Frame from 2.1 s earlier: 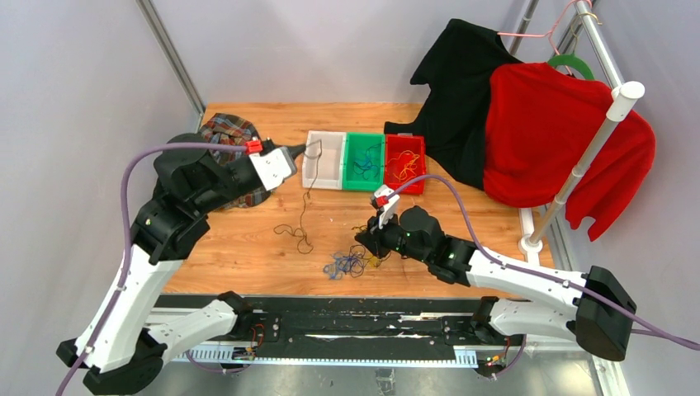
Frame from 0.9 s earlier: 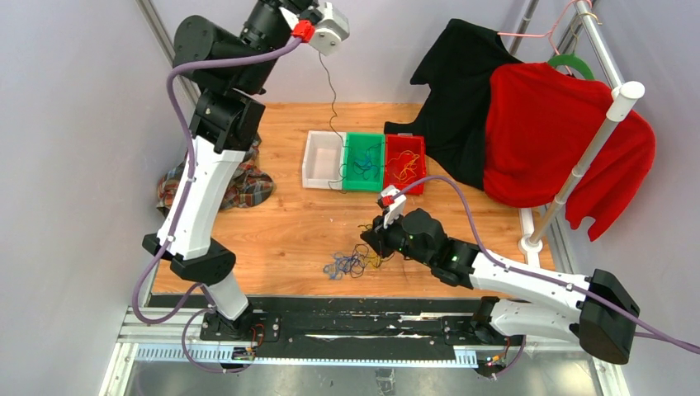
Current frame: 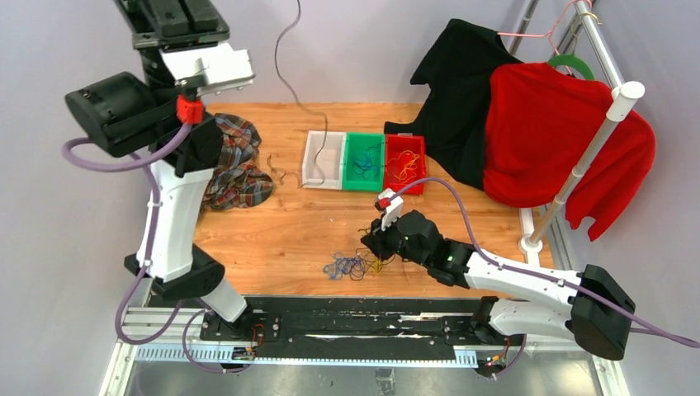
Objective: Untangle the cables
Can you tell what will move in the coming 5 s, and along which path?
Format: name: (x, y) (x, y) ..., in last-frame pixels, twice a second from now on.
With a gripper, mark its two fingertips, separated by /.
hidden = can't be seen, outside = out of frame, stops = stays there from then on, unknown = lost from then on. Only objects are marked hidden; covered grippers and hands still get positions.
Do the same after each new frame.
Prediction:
dark brown cable: (301, 126) (282, 164) (330, 91) (333, 116) (328, 112) (313, 114) (316, 132) (321, 153) (323, 162) stops
robot's left gripper: outside outside outside outside outside outside outside (308, 68)/(308, 68) (307, 128)/(307, 128) (320, 146)/(320, 146) (320, 157)/(321, 160)

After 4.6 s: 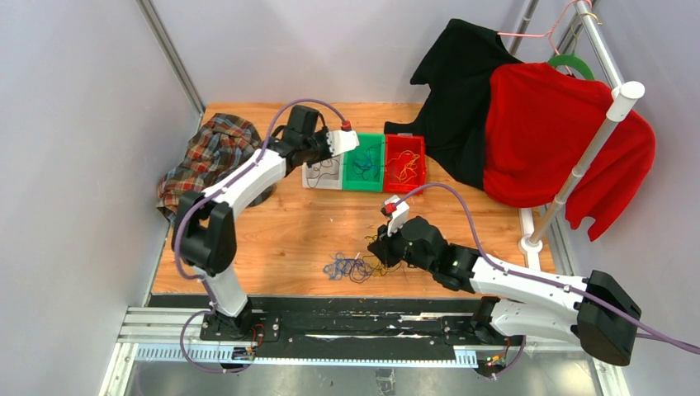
light blue cable: (340, 266) (340, 266) (340, 266) (340, 266) (338, 263) (333, 242) (334, 209) (342, 202) (346, 183) (330, 104) (321, 53)
dark blue cable: (357, 268) (357, 268) (357, 268) (357, 268) (358, 264) (354, 243) (347, 216) (341, 214) (350, 213) (366, 223) (379, 228)
dark brown cable: (383, 257) (383, 256) (382, 252) (386, 250) (395, 253) (395, 251) (382, 245) (366, 244) (363, 246) (362, 255) (373, 266)
yellow cable: (378, 267) (379, 266) (380, 263) (382, 259) (388, 259) (387, 253) (372, 243) (364, 246) (367, 252) (368, 256) (372, 259)
robot's left gripper: (323, 150)/(323, 150) (318, 151)/(324, 167) (330, 157)/(337, 188) (338, 235)/(337, 262) (337, 255)/(337, 257) (320, 206)/(320, 206) (325, 163)/(325, 163) (333, 159)/(333, 159) (329, 116)/(329, 116) (312, 31)/(312, 31) outside
robot's right gripper: (369, 246)/(370, 245) (370, 245)/(371, 244) (369, 237)/(370, 237) (380, 231)/(382, 230) (390, 235)/(391, 234) (398, 238)/(399, 237) (382, 224)/(399, 217) (340, 221)/(356, 208) (342, 222)/(344, 221) (358, 240)/(358, 240) (371, 250)/(372, 249)

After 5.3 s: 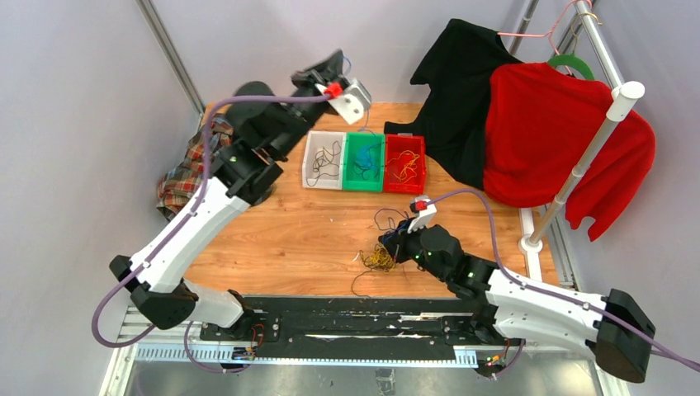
light blue cable: (363, 142) (364, 163) stops
dark blue cable: (389, 222) (403, 227) (408, 230) (406, 229) (402, 227) (394, 224) (390, 222) (387, 221) (386, 218) (379, 219) (372, 209)
robot's left gripper: (342, 53)/(342, 53) (370, 94)/(370, 94) (373, 113)/(373, 113) (375, 132)/(376, 134) (362, 146)/(370, 175) (374, 182)/(372, 213) (379, 200)/(387, 212) (381, 207)/(381, 208) (376, 207)/(380, 213) (374, 197)/(374, 197) (363, 184)/(363, 184)
robot's right gripper: (380, 237)/(380, 237) (394, 240)/(394, 240) (398, 241)/(398, 241) (398, 240)/(399, 240) (396, 239)/(397, 239) (390, 236)/(390, 236) (385, 229)/(385, 228) (383, 227)/(383, 227) (381, 223)/(381, 222) (373, 223)/(383, 219) (361, 226)/(371, 223)

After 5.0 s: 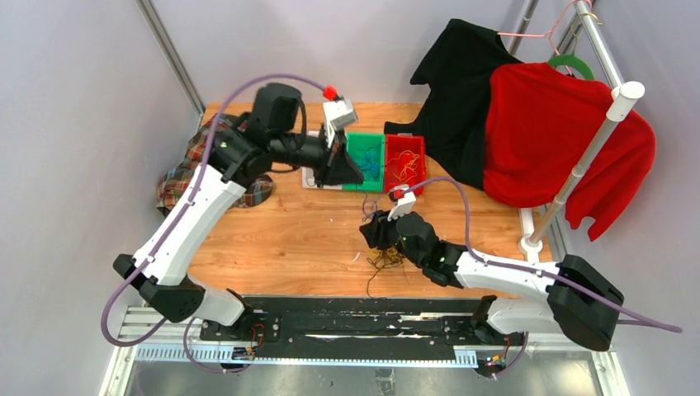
dark blue cable: (372, 209) (365, 157) (336, 65) hidden (366, 109) (360, 114) (373, 113) (367, 118) (373, 131) (368, 148) (366, 163)
robot's left gripper: (363, 180)/(363, 180) (345, 87)/(345, 87) outside outside (342, 77)/(342, 77) (363, 95)/(363, 95) (356, 81)/(356, 81) (362, 91)/(362, 91) (362, 91)/(362, 91) (368, 109)/(368, 109) (372, 141)/(372, 141)
robot's right gripper: (361, 227)/(371, 224) (366, 245)/(377, 243) (369, 251)/(383, 250) (370, 252)/(382, 252) (377, 243)/(388, 243) (386, 242)/(395, 242) (389, 243)/(398, 243) (391, 243)/(399, 244) (393, 244)/(400, 244) (394, 243)/(401, 244) (398, 241)/(405, 241)

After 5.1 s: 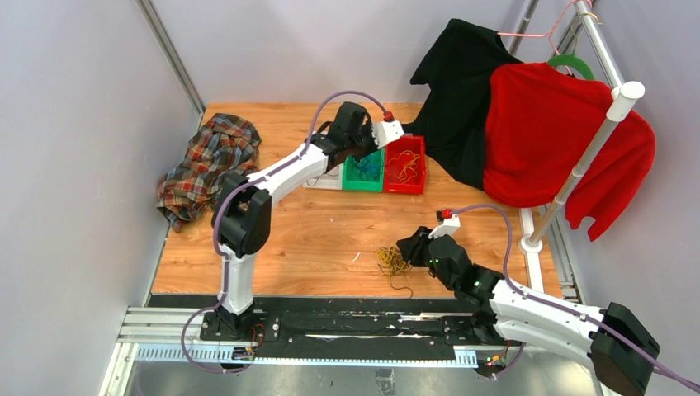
dark brown cable: (394, 266) (396, 266) (398, 266) (399, 267) (398, 270) (398, 270) (398, 272) (388, 249) (375, 222) (378, 226) (380, 230)
yellow cable: (392, 259) (394, 259) (396, 259) (396, 260) (395, 264) (396, 267) (396, 269) (386, 246) (374, 221) (376, 226) (378, 231)
robot's left gripper: (371, 145)/(371, 145) (364, 156)/(365, 158) (356, 128)/(368, 153) (360, 208)/(365, 231) (363, 221)/(363, 245) (392, 237)/(390, 262) (400, 253)/(404, 269) (392, 229)/(392, 229) (380, 208)/(380, 208) (373, 208)/(373, 208) (373, 205)/(373, 205)
robot's right gripper: (399, 241)/(406, 241) (400, 239)/(407, 240) (398, 236)/(405, 237) (392, 227)/(398, 227) (385, 211)/(395, 211) (417, 227)/(432, 229) (433, 225)/(447, 227) (426, 221)/(443, 221) (395, 213)/(412, 203) (377, 213)/(393, 199) (377, 202)/(394, 192)

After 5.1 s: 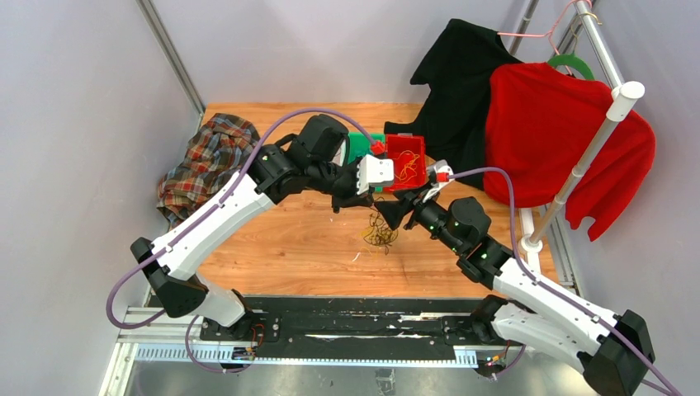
dark brown cable: (381, 231) (360, 224) (372, 228) (365, 189) (347, 127) (329, 112) (330, 115) (331, 116) (322, 118) (319, 168) (323, 254)
yellow cable: (378, 232) (357, 231) (372, 246) (369, 227) (355, 189) (322, 189) (338, 216) (359, 244) (350, 254) (353, 248) (355, 243)
robot's left gripper: (373, 205)/(373, 205) (376, 194)/(376, 194) (377, 177)/(377, 177) (365, 125)/(365, 125) (339, 37)/(339, 37) (319, 13)/(319, 13) (331, 39)/(331, 39) (303, 14)/(303, 14) outside (267, 76)/(267, 76) (303, 201)/(309, 233)
robot's right gripper: (375, 202)/(391, 192) (357, 206)/(372, 198) (353, 203)/(366, 198) (364, 225)/(375, 223) (371, 235)/(381, 234) (358, 216)/(376, 210) (325, 200)/(341, 187) (339, 226)/(344, 222) (343, 241)/(350, 237) (354, 228)/(356, 227) (354, 230)/(355, 229)

